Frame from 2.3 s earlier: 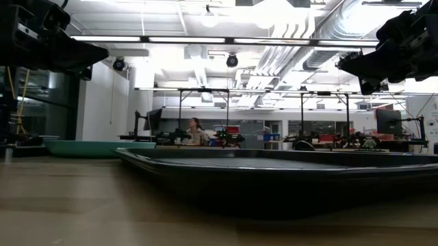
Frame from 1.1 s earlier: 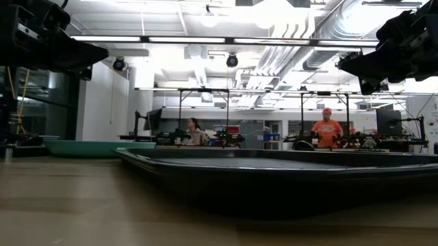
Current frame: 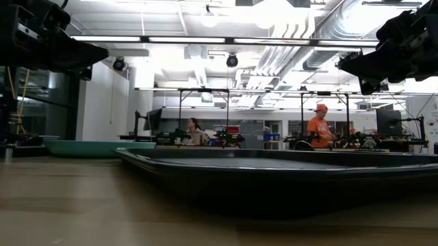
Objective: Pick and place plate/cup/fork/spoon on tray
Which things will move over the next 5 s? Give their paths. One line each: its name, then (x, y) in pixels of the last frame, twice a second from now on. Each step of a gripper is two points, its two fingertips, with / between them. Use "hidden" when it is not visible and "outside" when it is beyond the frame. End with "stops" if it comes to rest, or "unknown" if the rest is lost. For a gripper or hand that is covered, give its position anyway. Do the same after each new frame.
robot's right gripper: (341, 69)/(341, 69) (341, 69)/(341, 69) (341, 69)/(341, 69) (341, 69)/(341, 69) (341, 69)/(341, 69) (341, 68)/(341, 69) (340, 25)/(340, 25) (318, 54)/(323, 62) (357, 131)/(381, 135) (357, 148)/(378, 155) (362, 157)/(383, 163)

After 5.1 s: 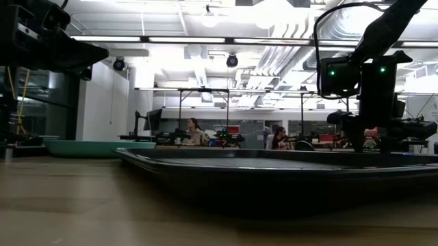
iridescent metal fork: hidden hidden hidden hidden hidden hidden (354, 138) (343, 131) (314, 112) (294, 48) (335, 43)
robot's right gripper: (363, 157)/(384, 163) (374, 161)/(382, 162) (378, 160)/(378, 160) (373, 156)/(374, 156) (370, 142)/(370, 142) (362, 136)/(362, 136) (356, 127)/(356, 127) (345, 123)/(345, 123) (315, 110)/(315, 110) (270, 34)/(270, 34) (336, 41)/(336, 41)

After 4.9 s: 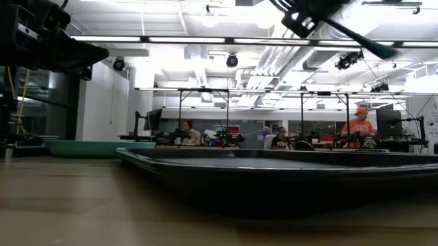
iridescent metal fork: (332, 25) (349, 119) (344, 138) (339, 152) (335, 149) (333, 167) stops
robot's right gripper: (320, 23)/(320, 23) (364, 122)/(364, 122) (357, 147)/(355, 147) (352, 149)/(349, 149) (351, 149)/(347, 150) (356, 147)/(337, 149) (346, 99)/(331, 105) (314, 90)/(323, 95) (301, 111)/(308, 115) (306, 144)/(313, 147) (311, 147)/(317, 151)

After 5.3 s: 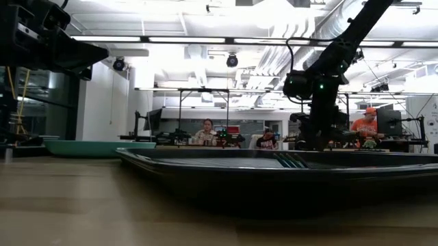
spoon with wooden handle: hidden hidden (302, 123) (282, 72) (294, 45) (320, 45) (335, 42) (336, 45) (337, 63) (341, 78) (297, 101)
robot's right gripper: (311, 151)/(317, 154) (313, 155)/(317, 157) (312, 121)/(312, 121) (278, 68)/(278, 68) (283, 38)/(283, 38) (295, 45)/(295, 45) (312, 47)/(312, 47) (320, 33)/(320, 33) (329, 66)/(329, 66) (360, 92)/(360, 92) (291, 110)/(291, 110)

